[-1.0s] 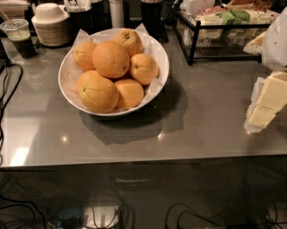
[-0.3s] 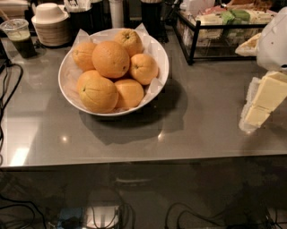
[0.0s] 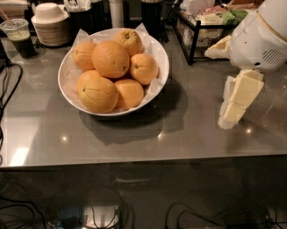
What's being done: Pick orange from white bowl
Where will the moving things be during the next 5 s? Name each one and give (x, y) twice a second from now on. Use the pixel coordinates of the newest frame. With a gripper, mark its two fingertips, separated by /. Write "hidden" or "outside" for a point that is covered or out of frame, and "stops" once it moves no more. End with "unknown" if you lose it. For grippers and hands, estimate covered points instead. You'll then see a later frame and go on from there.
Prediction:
white robot gripper with cream fingers: (225, 126)/(206, 54) (197, 117)/(171, 41) (169, 104)/(145, 28) (140, 89)/(123, 14) (115, 85)/(95, 16) (108, 87)/(82, 21) (109, 79)/(77, 17) (112, 71)/(76, 12) (112, 72)/(77, 13) (116, 83)/(87, 24) (121, 88)/(94, 34)

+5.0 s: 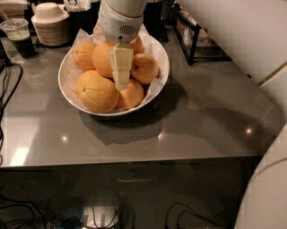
large orange: (111, 59) (111, 59) (111, 59) (111, 59) (110, 58) (110, 58) (110, 58) (105, 51) (89, 28) (90, 24) (102, 28)
white robot gripper with cream fingers: (121, 88)/(94, 34) (123, 81)/(93, 31) (121, 84)/(92, 34) (118, 81)/(94, 36) (116, 79)/(97, 37) (115, 78)/(99, 38) (115, 78)/(99, 38) (109, 71)/(93, 32) (93, 53)/(76, 11) (94, 54)/(83, 4) (103, 62)/(96, 3)

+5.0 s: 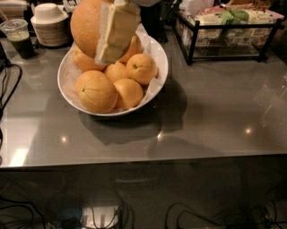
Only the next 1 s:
large orange: (102, 28) (117, 36) (119, 39)
white robot gripper with cream fingers: (103, 62)/(96, 3) (115, 71)/(105, 7) (115, 75)/(107, 8)

